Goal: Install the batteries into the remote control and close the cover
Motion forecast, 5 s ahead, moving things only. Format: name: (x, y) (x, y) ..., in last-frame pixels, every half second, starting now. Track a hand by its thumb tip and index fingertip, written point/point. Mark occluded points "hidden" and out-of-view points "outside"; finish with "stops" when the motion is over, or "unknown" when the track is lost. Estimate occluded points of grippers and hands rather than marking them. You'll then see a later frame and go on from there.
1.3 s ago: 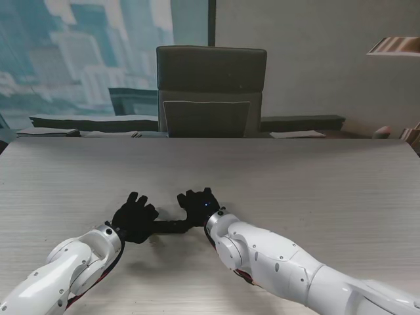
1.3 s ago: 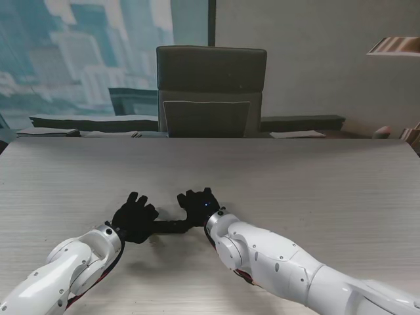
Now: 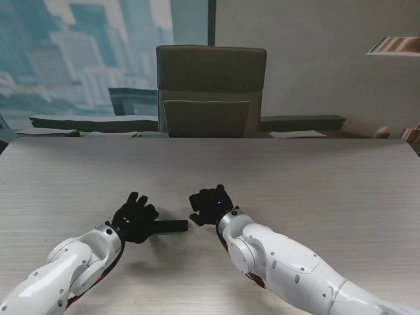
left robot hand: (156, 227)/(157, 215) (156, 227)/(157, 215) (156, 227)/(157, 215) (156, 227)/(157, 215) (156, 227)/(157, 215) (156, 227)/(157, 215) (156, 227)/(157, 215) (154, 230)/(154, 218) (155, 228)/(154, 208) (154, 213)/(155, 186) (157, 217)/(163, 182)
right robot hand: (191, 217)/(194, 207) (194, 227)/(194, 217) (189, 231)/(186, 219) (174, 234)/(170, 222) (174, 232)/(169, 220) (186, 226)/(184, 214) (180, 228)/(180, 215) (192, 216)/(195, 207) (212, 218)/(214, 205) (229, 219)/(227, 192) (235, 215)/(233, 182)

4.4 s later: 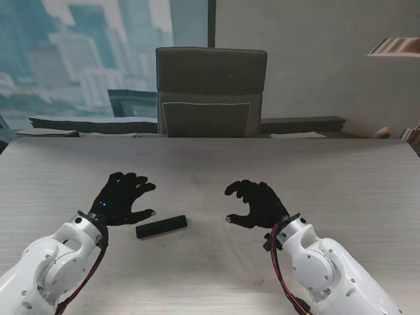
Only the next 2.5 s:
left robot hand: (154, 213)/(154, 187) (156, 217)/(162, 183) (159, 220)/(169, 179) (161, 215)/(169, 175) (164, 213)/(171, 174) (165, 211)/(173, 175)
right robot hand: (228, 219)/(226, 193) (234, 215)/(232, 183) (240, 212)/(238, 175) (241, 210)/(239, 174) (242, 208)/(241, 173) (243, 207)/(241, 173)

